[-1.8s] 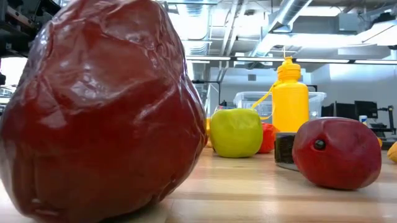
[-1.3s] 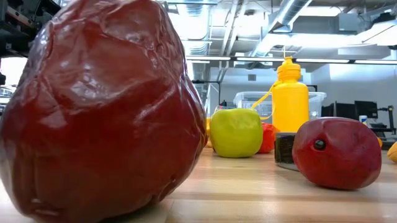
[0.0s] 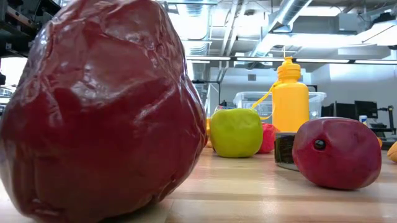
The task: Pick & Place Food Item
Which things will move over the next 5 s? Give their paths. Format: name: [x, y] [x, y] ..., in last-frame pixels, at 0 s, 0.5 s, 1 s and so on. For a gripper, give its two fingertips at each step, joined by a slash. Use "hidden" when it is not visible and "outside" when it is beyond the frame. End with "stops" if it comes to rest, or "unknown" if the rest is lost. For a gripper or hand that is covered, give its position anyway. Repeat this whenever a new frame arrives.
robot's left gripper: [93, 28]/[93, 28] [93, 28]/[93, 28] [95, 28]/[95, 28] outside outside outside outside outside stops

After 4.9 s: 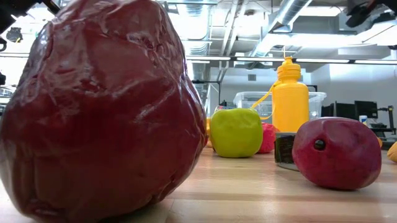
yellow water bottle: [290, 105] [290, 105] [290, 105] [290, 105] [290, 105] [290, 105] [290, 105] [290, 105] [290, 105] [291, 105] [287, 95]
robot's left gripper: outside outside outside [167, 26]/[171, 14] [165, 46]/[169, 34] [162, 56]/[166, 47] stops
robot's right gripper: outside outside outside outside outside outside outside [292, 21]/[295, 39] [279, 47]/[284, 61] [278, 61]/[281, 69] [281, 64]/[281, 66]

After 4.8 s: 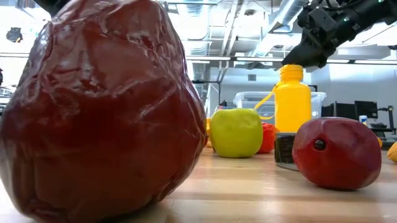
yellow water bottle: [293, 105] [279, 79] [265, 45] [262, 70] [259, 92] [255, 105] [254, 110] [257, 111] stops
robot's left gripper: [162, 55]/[166, 46] [162, 55]/[166, 46] [162, 55]/[166, 46] [162, 55]/[166, 46] [161, 56]/[166, 46] [161, 56]/[166, 46] [161, 55]/[167, 46] [161, 55]/[167, 46] [161, 55]/[167, 46] [162, 54]/[167, 44] [149, 12]/outside
robot's right gripper: [282, 66]/[283, 70] [273, 33]/[274, 35] [264, 17]/[266, 18] [253, 49]/[254, 50] [258, 64]/[260, 64] [252, 82]/[253, 82] [249, 85]/[251, 86] [248, 85]/[251, 86] [247, 80]/[253, 82] [246, 28]/[252, 37] [204, 25]/[206, 36]

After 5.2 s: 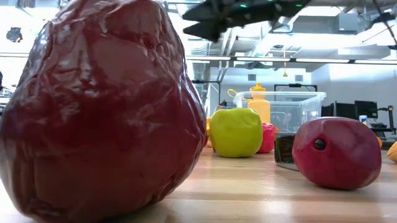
robot's left gripper: outside outside outside outside outside outside outside [138, 14]/outside [171, 64]/[173, 54] [183, 89]/[181, 84] [185, 109]/[183, 105]
robot's right gripper: [176, 17]/[177, 30] [145, 37]/[146, 50] [151, 44]/[152, 56] [153, 48]/[153, 55] [153, 49]/[153, 54] [149, 55]/[149, 57] [172, 32]/[172, 32] [197, 41]/[197, 46] [218, 25]/[215, 39] [224, 32]/[221, 45] [230, 34]/[226, 47]

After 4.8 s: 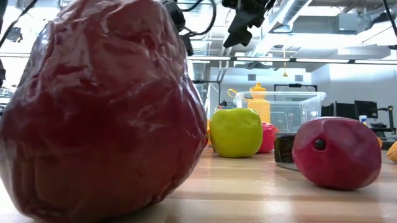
orange water bottle: hidden hidden hidden hidden [175, 36] [192, 31] [205, 27] [204, 28] [203, 30] [218, 24] [252, 39]
robot's left gripper: [190, 99]/[189, 94] [186, 119]/[182, 116] [180, 132]/[176, 131] [194, 94]/[195, 90] outside outside outside outside outside outside outside
robot's right gripper: [229, 34]/[225, 47] [231, 34]/[227, 47] [231, 34]/[227, 47] [231, 27]/[226, 41] outside outside outside outside outside outside [249, 5]/[249, 7]

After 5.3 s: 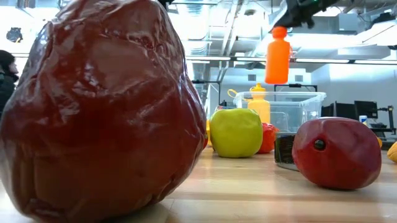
orange water bottle: [278, 56] [282, 80] [284, 99] [284, 108] [283, 112] stops
robot's right gripper: [273, 28]/[274, 29] [276, 52]/[278, 53] [279, 71]/[281, 71] [277, 82]/[279, 82] [276, 84]/[279, 84] [274, 87]/[277, 88] [272, 86]/[279, 87] [279, 59]/[288, 62] [350, 6]/[354, 27] outside outside

